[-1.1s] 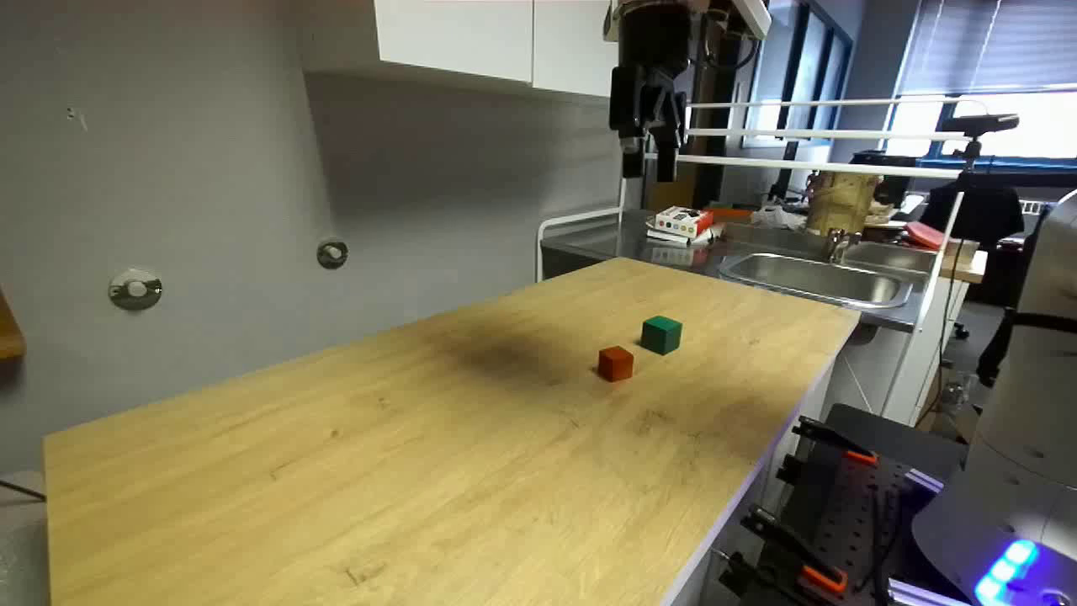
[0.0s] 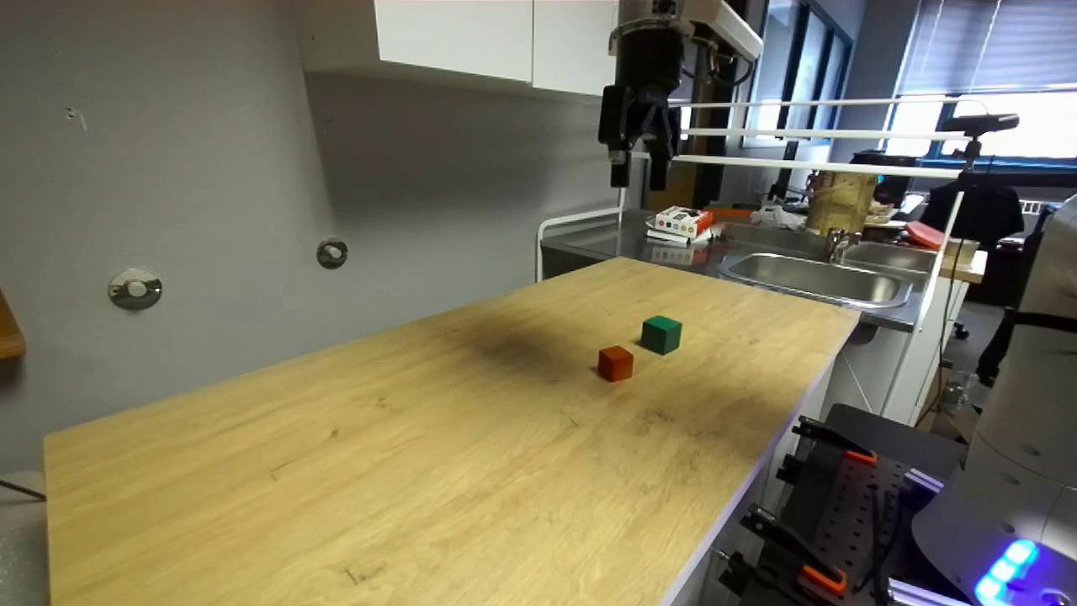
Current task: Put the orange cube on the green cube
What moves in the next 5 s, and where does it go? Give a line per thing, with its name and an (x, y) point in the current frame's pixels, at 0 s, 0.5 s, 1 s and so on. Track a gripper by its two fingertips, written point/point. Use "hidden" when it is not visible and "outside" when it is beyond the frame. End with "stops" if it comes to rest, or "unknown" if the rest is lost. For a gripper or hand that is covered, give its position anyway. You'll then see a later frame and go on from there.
orange cube: (616, 364) (616, 364) (616, 364) (616, 364) (616, 364) (616, 343) (616, 319) (616, 295) (633, 291) (650, 298) (659, 307)
gripper: (656, 189)/(621, 186) (647, 229)/(607, 228) (650, 285)/(610, 286) (656, 334)/(613, 337) (647, 356)/(605, 361) (629, 368)/(603, 372) (619, 347)/(601, 350) (621, 300)/(603, 302) (642, 295)/(623, 296) (659, 305)/(640, 305) (670, 312)/(651, 313)

